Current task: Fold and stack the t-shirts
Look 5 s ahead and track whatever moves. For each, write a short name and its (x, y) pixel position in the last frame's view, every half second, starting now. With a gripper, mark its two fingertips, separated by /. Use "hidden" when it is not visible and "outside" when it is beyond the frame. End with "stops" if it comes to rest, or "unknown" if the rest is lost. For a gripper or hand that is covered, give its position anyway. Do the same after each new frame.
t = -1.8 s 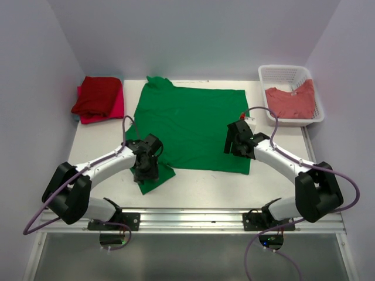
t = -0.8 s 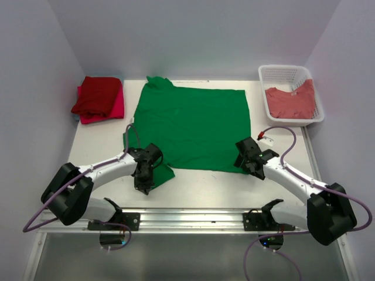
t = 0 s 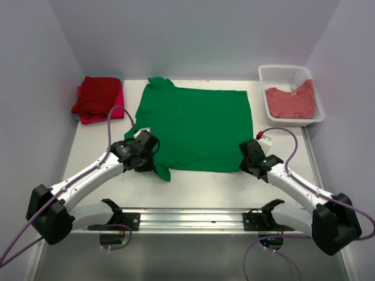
green t-shirt: (191, 129) (192, 117) (202, 126) (192, 100) (185, 76) (190, 110) (182, 122) (175, 100) (182, 122) (188, 118) (193, 110)
robot's left gripper: (151, 169)/(151, 169) (135, 113)/(135, 113) (136, 53)/(136, 53) (138, 34)/(138, 34) (79, 50)/(79, 50) (111, 9)/(111, 9) (141, 58)/(141, 58) (103, 62)/(103, 62) (134, 98)/(134, 98) (138, 78)/(138, 78) (101, 89)/(101, 89)
robot's right gripper: (245, 166)/(245, 166) (265, 103)/(265, 103) (267, 52)/(267, 52) (250, 44)/(250, 44) (297, 52)/(297, 52) (282, 25)/(282, 25) (233, 65)/(233, 65) (260, 57)/(260, 57) (233, 104)/(233, 104) (238, 84)/(238, 84) (284, 87)/(284, 87)

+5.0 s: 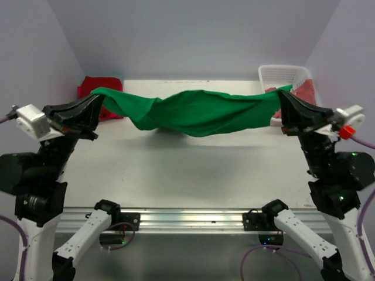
green t-shirt: (193, 110) (184, 113) (174, 77) (179, 90) (192, 115) (191, 125) (193, 137) (193, 147) (193, 147) (193, 147) (190, 145)
robot's left gripper: (103, 88)/(103, 88) (128, 20)/(128, 20) (137, 25)/(137, 25) (122, 58)/(122, 58) (137, 120)/(137, 120) (137, 149)/(137, 149) (136, 158)/(136, 158) (127, 148)/(143, 144) (157, 106)/(157, 106) (166, 104)/(166, 104) (164, 106)/(164, 106)
robot's right gripper: (280, 87)/(280, 87) (250, 36)/(250, 36) (235, 41)/(235, 41) (265, 52)/(265, 52) (233, 124)/(233, 124) (237, 136)/(237, 136) (240, 166)/(240, 166) (233, 158)/(249, 156) (233, 135)/(233, 135) (235, 130)/(235, 130) (234, 130)/(234, 130)

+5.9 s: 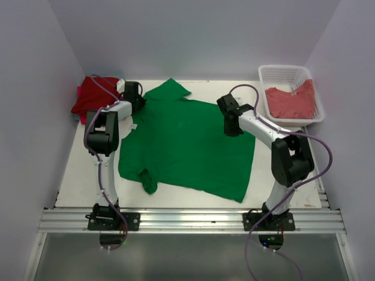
green t-shirt: (186, 142) (184, 140) (189, 135) (193, 131) stops
robot's left gripper: (142, 103)/(142, 103) (138, 103)/(138, 103) (139, 102)/(139, 102) (147, 99)/(147, 99) (136, 72)/(143, 70) (150, 126)/(153, 125) (143, 170)/(152, 165) (148, 172)/(154, 169) (148, 171)/(154, 168) (150, 169)/(155, 166) (152, 166)/(156, 164)
robot's right gripper: (233, 135)/(233, 135) (235, 125)/(235, 125) (237, 111)/(237, 111) (237, 112)/(237, 112) (226, 86)/(240, 88) (230, 114)/(230, 114) (231, 132)/(239, 133) (231, 136)/(240, 137) stops

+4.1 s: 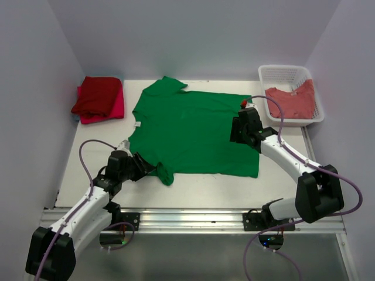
robot's left gripper: (149, 171)/(154, 167) (150, 168)/(156, 165) (152, 166)/(156, 164) (155, 166)/(155, 166) (152, 153)/(152, 153) (150, 157)/(150, 157) (151, 158)/(151, 158) (150, 157)/(150, 157) (149, 157)/(149, 157) (148, 158)/(148, 158) (142, 155)/(142, 155)
robot's right gripper: (232, 137)/(240, 137) (232, 137)/(240, 138) (233, 138)/(239, 139) (234, 138)/(240, 139) (238, 144)/(249, 147) (249, 173)/(259, 178) (252, 173)/(261, 178) (252, 175)/(254, 176) (250, 174)/(256, 177) (252, 177)/(255, 178) (253, 173)/(253, 173)

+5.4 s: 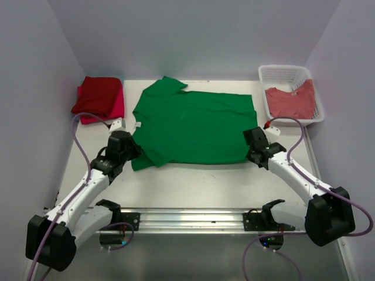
green t-shirt: (192, 126) (192, 124) (192, 123) (192, 121) (193, 119) stops
robot's left gripper: (139, 147)/(139, 147) (139, 137)/(139, 137) (139, 132)/(139, 132) (141, 128)/(141, 128) (141, 122)/(141, 122) (142, 122)/(142, 122) (149, 119)/(149, 119) (148, 112)/(148, 112) (148, 113)/(148, 113) (147, 113)/(147, 113) (146, 113)/(160, 107)
robot's right gripper: (255, 157)/(255, 157) (252, 149)/(252, 149) (252, 144)/(252, 144) (252, 145)/(252, 145) (255, 139)/(255, 139) (254, 134)/(254, 134) (252, 134)/(252, 134) (252, 132)/(252, 132) (254, 128)/(254, 128) (251, 127)/(251, 127) (246, 125)/(255, 130)

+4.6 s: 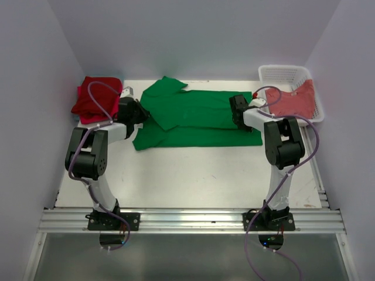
green t-shirt: (193, 117) (193, 117) (193, 117) (192, 117) (188, 122) (183, 129) (182, 134) (184, 137) stops
robot's left gripper: (148, 112)/(148, 112) (146, 112)/(159, 106) (153, 127)/(155, 126) (155, 136)/(156, 136) (148, 151)/(149, 150) (142, 161)/(144, 160) (142, 161)/(144, 160) (142, 163)/(144, 163) (142, 164)/(144, 163) (138, 152)/(145, 150) (148, 149)/(156, 146)
robot's right gripper: (251, 128)/(251, 128) (247, 121)/(258, 127) (253, 126)/(253, 126) (249, 138)/(249, 138) (250, 148)/(250, 148) (250, 163)/(250, 163) (243, 147)/(243, 147) (248, 158)/(248, 158) (249, 167)/(249, 167) (208, 140)/(212, 140) (205, 149)/(210, 148)

